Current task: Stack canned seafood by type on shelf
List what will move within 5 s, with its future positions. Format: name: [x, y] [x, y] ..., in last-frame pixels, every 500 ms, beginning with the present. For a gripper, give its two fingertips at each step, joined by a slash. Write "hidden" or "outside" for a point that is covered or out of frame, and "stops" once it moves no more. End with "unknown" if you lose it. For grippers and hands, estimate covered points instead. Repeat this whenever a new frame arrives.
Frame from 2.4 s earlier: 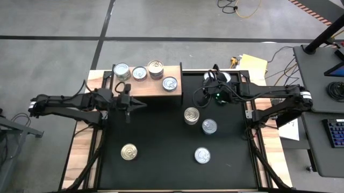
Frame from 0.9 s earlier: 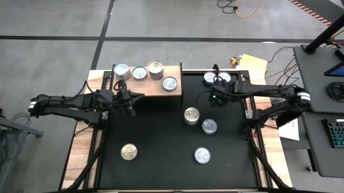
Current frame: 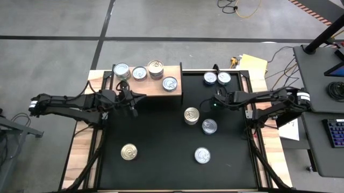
left gripper: [146, 95]/[146, 96] [147, 96]/[147, 97] [148, 100]/[148, 101] [149, 104]/[149, 105] [149, 112]/[149, 113] [154, 125]/[154, 126] [157, 131]/[157, 132] stops
right gripper: [216, 98]/[217, 110] [216, 99]/[217, 112] [215, 105]/[217, 117] [215, 115]/[219, 128] [216, 127]/[221, 139] [216, 135]/[223, 147] [217, 137]/[225, 148] [217, 136]/[226, 148] stops

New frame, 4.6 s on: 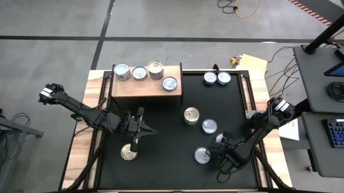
blue-labelled tuna can: [223, 141] [222, 139] [221, 144] [222, 145] [222, 147] [222, 148] hidden hidden [211, 156] [204, 158] [204, 158]
silver pull-tab can: [202, 155] [202, 155] [202, 155] [202, 155] [202, 155] [201, 151] [198, 143] stops
left gripper: [158, 132]/[158, 133] [158, 132]/[158, 133] [158, 131]/[158, 132] [158, 131]/[158, 132] [158, 131]/[158, 132] [158, 131]/[158, 132] [160, 132]/[160, 134] [163, 135]/[163, 136] [167, 145]/[167, 146] [173, 157]/[173, 158] [184, 159]/[183, 161]
right gripper: [218, 136]/[227, 147] [217, 135]/[226, 145] [217, 139]/[226, 150] [214, 140]/[223, 151] [212, 141]/[220, 152] [207, 140]/[215, 151] [207, 141]/[215, 152] [213, 147]/[221, 158] [210, 151]/[217, 163] [210, 155]/[213, 164] [208, 154]/[211, 163]

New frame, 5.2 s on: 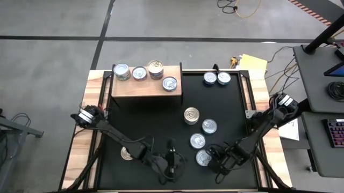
blue-labelled tuna can: [204, 158] [204, 158] [204, 158] [203, 158] [203, 158] [202, 158] [202, 159] [202, 158] [195, 154] [182, 140] [177, 140]
left gripper: [187, 159]/[186, 162] [196, 161]/[194, 163] [201, 161]/[198, 162] [200, 159]/[198, 160] [199, 160]/[198, 161] [198, 162]/[197, 163] [198, 162]/[197, 164] [195, 168]/[194, 172] [179, 164]/[178, 166] [164, 147]/[163, 148] [161, 138]/[161, 141]
right gripper: [207, 152]/[210, 162] [210, 154]/[210, 162] [212, 155]/[210, 162] [211, 155]/[209, 162] [210, 156]/[207, 162] [208, 157]/[203, 162] [204, 159]/[202, 162] [203, 158]/[204, 161] [196, 154]/[198, 157] [183, 142]/[186, 137] [178, 141]/[182, 134]

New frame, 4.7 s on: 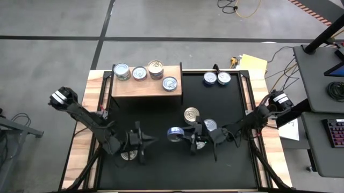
blue-labelled tuna can: [176, 134] [178, 144] [180, 146] [180, 146] [181, 147] [181, 148] [179, 149] [178, 148] [178, 147] [176, 145] [172, 141]
left gripper: [159, 139]/[157, 140] [163, 138]/[163, 141] [168, 141]/[170, 149] [165, 140]/[168, 150] [168, 141]/[170, 152] [171, 141]/[172, 154] [173, 143]/[173, 157] [173, 142]/[173, 154] [173, 144]/[173, 152] [171, 142]/[172, 150] [168, 142]/[166, 143]
right gripper: [177, 136]/[181, 128] [180, 145]/[183, 138] [181, 148]/[185, 140] [181, 148]/[185, 140] [183, 150]/[186, 142] [185, 152]/[187, 143] [184, 153]/[185, 144] [183, 152]/[185, 143] [182, 154]/[184, 141] [181, 154]/[183, 139] [184, 156]/[184, 143]

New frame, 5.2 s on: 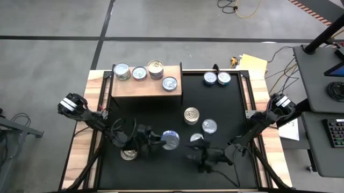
blue-labelled tuna can: [170, 140] [170, 141] [170, 142] [169, 139] [171, 135] [174, 128] [176, 118] [175, 104] [175, 90] [174, 84] [174, 82]
left gripper: [166, 142]/[163, 138] [166, 142]/[163, 140] [167, 142]/[164, 142] [167, 141]/[163, 140] [166, 142]/[162, 135] [165, 142]/[164, 129] [165, 140]/[163, 126] [161, 140]/[159, 125] [156, 139]/[155, 124] [157, 134]/[153, 119] [158, 127]/[153, 112]
right gripper: [186, 157]/[185, 145] [179, 151]/[180, 147] [173, 146]/[176, 148] [172, 143]/[175, 146] [173, 139]/[175, 142] [175, 132]/[178, 134] [177, 122]/[180, 125] [176, 106]/[179, 109] [175, 91]/[177, 94] [175, 85]/[177, 89] [174, 83]/[176, 87]

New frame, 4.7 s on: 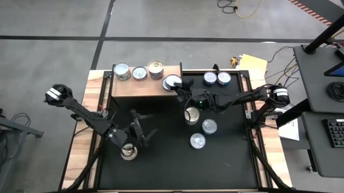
blue-labelled tuna can: [174, 83] [174, 81] [177, 80] [181, 79] [182, 79] [183, 79] [183, 79] [184, 78] [185, 78] [182, 80] [175, 85]
left gripper: [157, 130]/[152, 115] [159, 126]/[154, 110] [142, 135]/[136, 129] [126, 144]/[119, 148] [114, 172]/[105, 169] [165, 162]/[154, 154] [192, 136]/[175, 126] [186, 129]/[164, 117] [176, 131]/[163, 114] [156, 132]/[158, 110] [148, 128]/[150, 108]
right gripper: [174, 84]/[176, 87] [174, 82]/[176, 86] [177, 81]/[179, 85] [180, 80]/[182, 85] [182, 80]/[183, 84] [182, 80]/[184, 84] [183, 79]/[184, 84] [184, 79]/[185, 83] [185, 78]/[186, 83] [182, 81]/[184, 85] [175, 86]/[177, 90]

